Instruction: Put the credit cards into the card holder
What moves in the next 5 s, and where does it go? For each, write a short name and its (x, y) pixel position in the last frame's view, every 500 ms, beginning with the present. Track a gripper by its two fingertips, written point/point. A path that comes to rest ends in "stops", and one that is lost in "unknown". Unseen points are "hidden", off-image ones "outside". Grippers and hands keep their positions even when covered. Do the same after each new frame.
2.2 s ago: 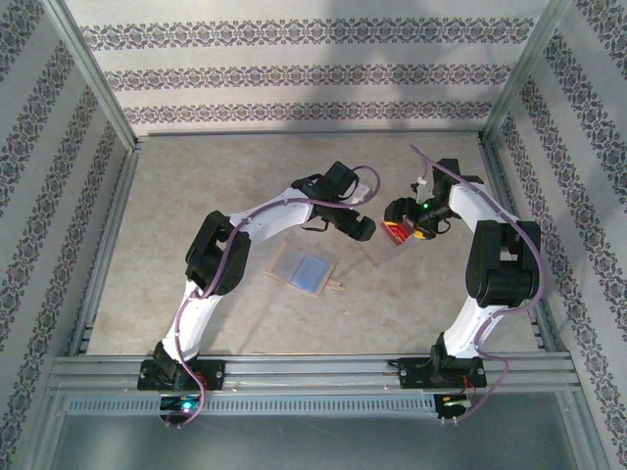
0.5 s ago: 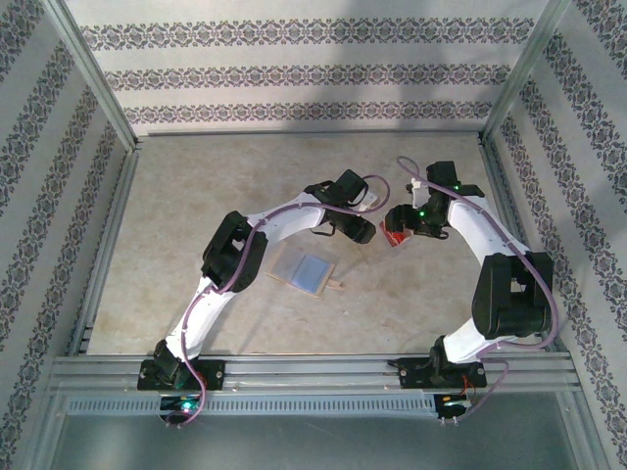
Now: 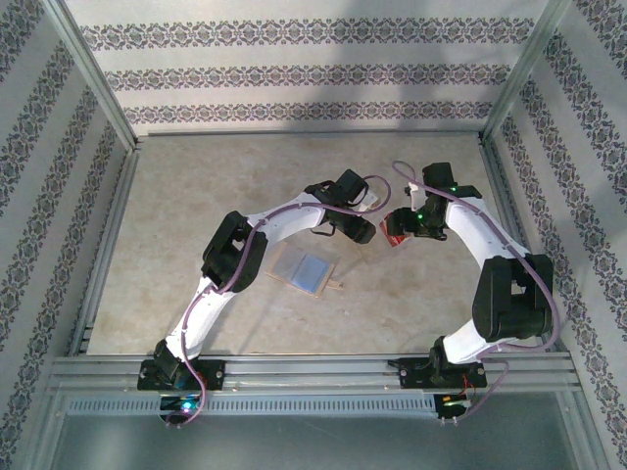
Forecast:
robot's right gripper: (391, 231)/(415, 232) (394, 234)/(419, 234) (398, 234)/(422, 233) (403, 235)/(425, 234) (403, 234)/(426, 233) (404, 235)/(424, 233) (405, 235)/(423, 233) (402, 237)/(423, 235) (405, 236)/(422, 234) (399, 237)/(422, 234) (397, 232)/(419, 229)

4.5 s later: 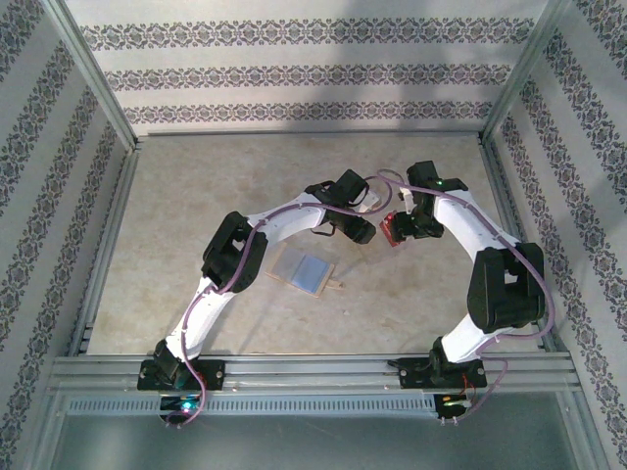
red VIP credit card: (392, 228) (393, 228) (395, 228) (396, 228) (396, 227) (397, 226) (389, 217) (382, 207) (348, 213) (321, 217) (305, 223)
robot's left gripper: (352, 224)/(367, 236) (352, 224)/(367, 236) (352, 224)/(367, 236) (352, 224)/(367, 236) (352, 224)/(367, 236) (352, 224)/(367, 236) (352, 223)/(367, 236) (342, 198)/(361, 217) (282, 216)/(300, 230) (290, 217)/(295, 223) (296, 220)/(297, 223)
robot's right gripper: (399, 237)/(422, 234) (397, 233)/(419, 229) (400, 231)/(419, 229) (403, 230)/(418, 229) (405, 229)/(411, 229) (404, 228)/(404, 228) (401, 220)/(402, 220) (393, 204)/(393, 204) (353, 224)/(353, 224) (325, 228)/(325, 228) (311, 233)/(312, 233)

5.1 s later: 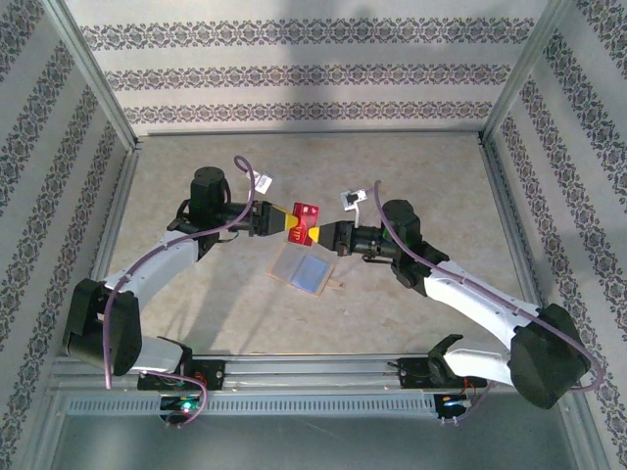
red VIP credit card: (303, 224) (303, 222) (306, 222) (319, 250) (319, 270) (313, 275) (308, 276) (304, 275) (303, 275) (301, 274) (299, 271)
robot's left gripper: (297, 221)/(298, 222) (298, 220)/(298, 220) (297, 218)/(298, 222) (274, 226)/(274, 226) (281, 255)/(281, 255) (275, 266)/(275, 266) (272, 279)/(272, 279) (276, 264)/(276, 264) stops
robot's right gripper: (310, 233)/(310, 233) (307, 228)/(310, 228) (313, 227)/(313, 227) (326, 259)/(326, 259) (323, 275)/(323, 276) (317, 279)/(317, 279) (310, 277)/(310, 277) (308, 277)/(308, 277) (307, 278)/(308, 278) (307, 277)/(307, 278) (303, 273)/(303, 273)

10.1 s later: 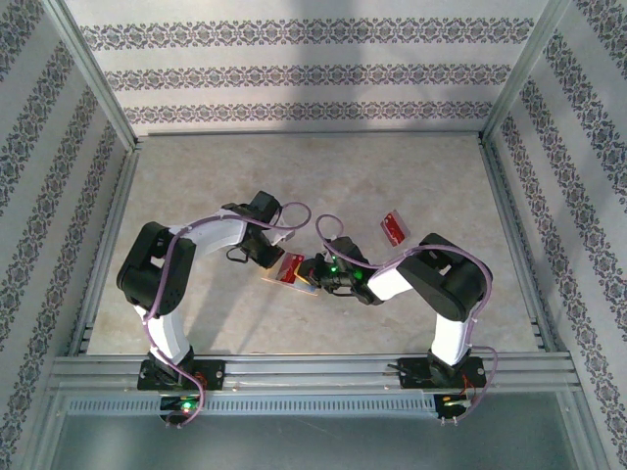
robot's left gripper: (271, 263)/(272, 263) (268, 260)/(269, 260) (266, 260)/(266, 260) (266, 260)/(267, 261) (266, 260)/(267, 261) (266, 260)/(267, 261) (273, 256)/(274, 256) (275, 261)/(276, 261) (276, 260)/(276, 261) (276, 260)/(277, 261) (284, 259)/(288, 261)
robot's right gripper: (296, 272)/(297, 272) (296, 272)/(296, 272) (296, 272)/(296, 272) (294, 269)/(294, 270) (289, 268)/(290, 268) (286, 267)/(286, 268) (285, 267)/(286, 268) (285, 266)/(287, 268) (300, 263)/(303, 265) (312, 274)/(312, 274) (311, 274)/(311, 274)

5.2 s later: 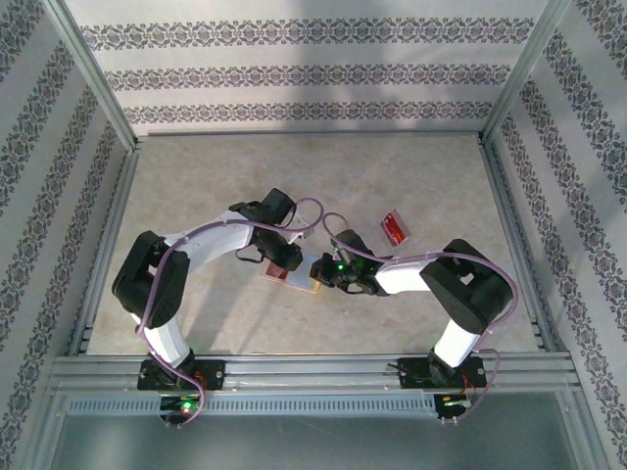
robot's left gripper: (294, 263)/(297, 266) (294, 269)/(297, 271) (291, 267)/(294, 269) (291, 267)/(294, 269) (291, 267)/(294, 269) (291, 268)/(294, 270) (289, 267)/(292, 269) (286, 266)/(289, 269) (285, 267)/(288, 269) (285, 267)/(289, 269) (265, 237)/(271, 240)
robot's right gripper: (311, 274)/(311, 274) (311, 274)/(311, 274) (313, 275)/(315, 276) (308, 267)/(312, 271) (305, 268)/(310, 272) (304, 270)/(308, 273) (300, 269)/(304, 272) (302, 268)/(307, 272) (302, 270)/(307, 274) (300, 270)/(301, 271) (288, 261)/(292, 264)

